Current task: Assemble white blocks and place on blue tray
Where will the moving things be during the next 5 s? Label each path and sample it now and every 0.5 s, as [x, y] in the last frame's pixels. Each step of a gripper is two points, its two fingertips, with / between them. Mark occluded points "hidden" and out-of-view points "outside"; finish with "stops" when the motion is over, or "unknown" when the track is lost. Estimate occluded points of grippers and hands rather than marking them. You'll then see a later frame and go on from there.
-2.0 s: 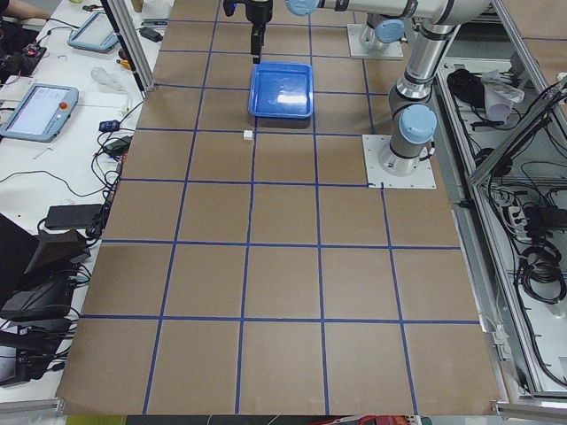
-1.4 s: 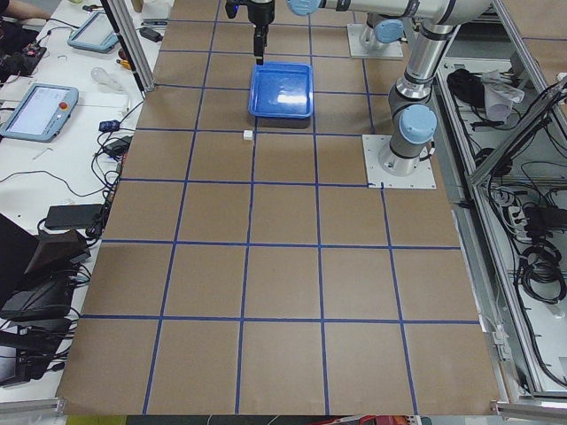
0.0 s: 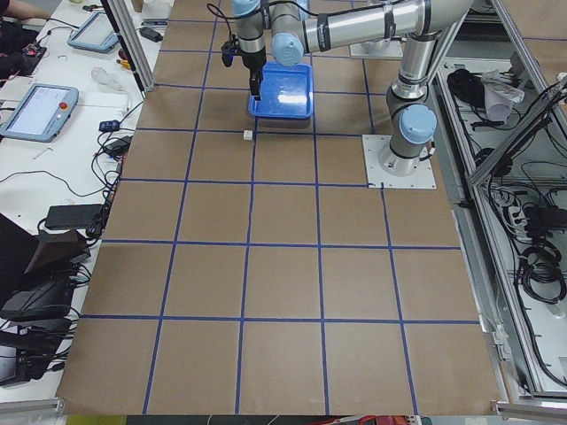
small white block: [248, 135] [248, 135] [248, 135] [248, 134] [248, 129] [256, 111] [270, 93] [276, 93] [281, 93] hidden hidden
left gripper: [257, 100]/[257, 92] [253, 115]/[253, 106] [249, 129]/[249, 121] [246, 139]/[246, 131] [246, 133]/[247, 127] [255, 114]/[255, 109] [270, 95]/[270, 90] [276, 95]/[276, 90] stops
right gripper: outside outside outside outside outside [248, 20]/[267, 20] [248, 21]/[263, 21] [247, 17]/[259, 17] [247, 16]/[257, 16] [252, 25]/[261, 25] [256, 35]/[265, 35]

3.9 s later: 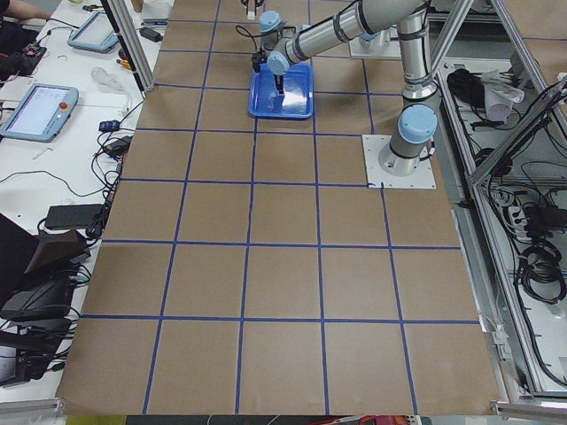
right gripper: [246, 14]/[256, 14] [251, 24]/[260, 24] [256, 33]/[265, 33] [260, 43]/[269, 43] [265, 49]/[274, 49] [270, 56]/[278, 56] [274, 62]/[283, 62] [273, 66]/[282, 66] [274, 68]/[282, 68] stops

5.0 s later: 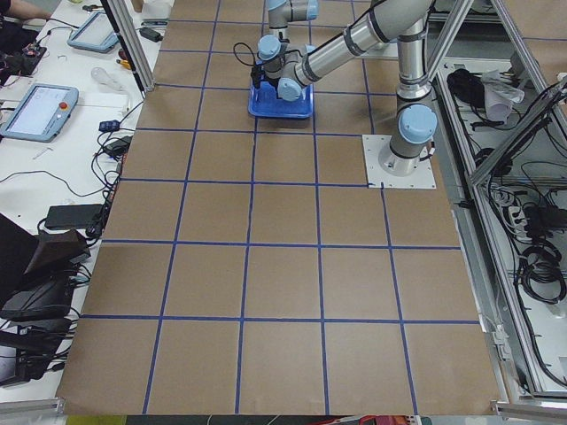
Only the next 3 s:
left gripper: [281, 94]/[281, 89] [280, 95]/[280, 88] [279, 96]/[279, 88] [271, 91]/[270, 82] [253, 80]/[252, 72] [245, 73]/[244, 65] [245, 72]/[245, 64]
right gripper: [275, 72]/[283, 72] [269, 55]/[284, 55] [264, 39]/[284, 39] [261, 30]/[284, 30] outside outside outside

